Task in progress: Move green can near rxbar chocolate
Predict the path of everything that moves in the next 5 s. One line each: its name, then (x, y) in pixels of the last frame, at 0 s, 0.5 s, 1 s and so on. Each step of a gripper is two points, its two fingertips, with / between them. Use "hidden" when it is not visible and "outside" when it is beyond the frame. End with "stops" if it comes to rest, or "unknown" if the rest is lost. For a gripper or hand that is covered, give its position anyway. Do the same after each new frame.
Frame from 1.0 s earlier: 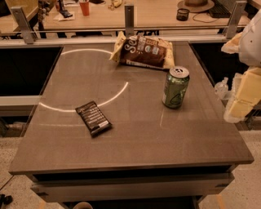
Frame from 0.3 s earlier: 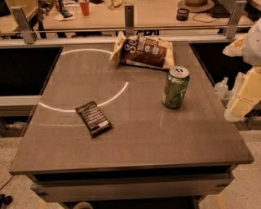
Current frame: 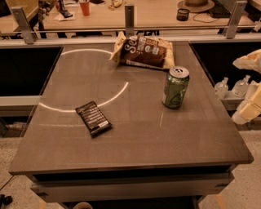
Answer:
robot gripper with yellow fingers: (235, 120)/(234, 63) (240, 126)/(238, 70) (235, 130)/(236, 76) (226, 132)/(231, 81) (216, 131)/(224, 82) (206, 127)/(215, 79) (193, 120)/(202, 75) (180, 114)/(189, 71) (172, 112)/(179, 68) (164, 101)/(170, 74) (162, 95)/(167, 77)

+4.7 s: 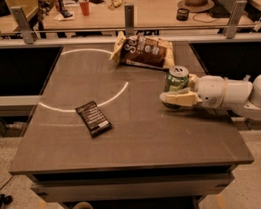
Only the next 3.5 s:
green soda can: (176, 87) (175, 85) (170, 84) (161, 84) (148, 85) (139, 86) (131, 89) (126, 91)
robot gripper with yellow fingers: (162, 97)/(168, 76) (163, 94)/(166, 77) (157, 93)/(160, 77) (148, 94)/(150, 77) (137, 96)/(138, 78) (127, 97)/(128, 79) (120, 100)/(120, 82) (115, 103)/(115, 85)

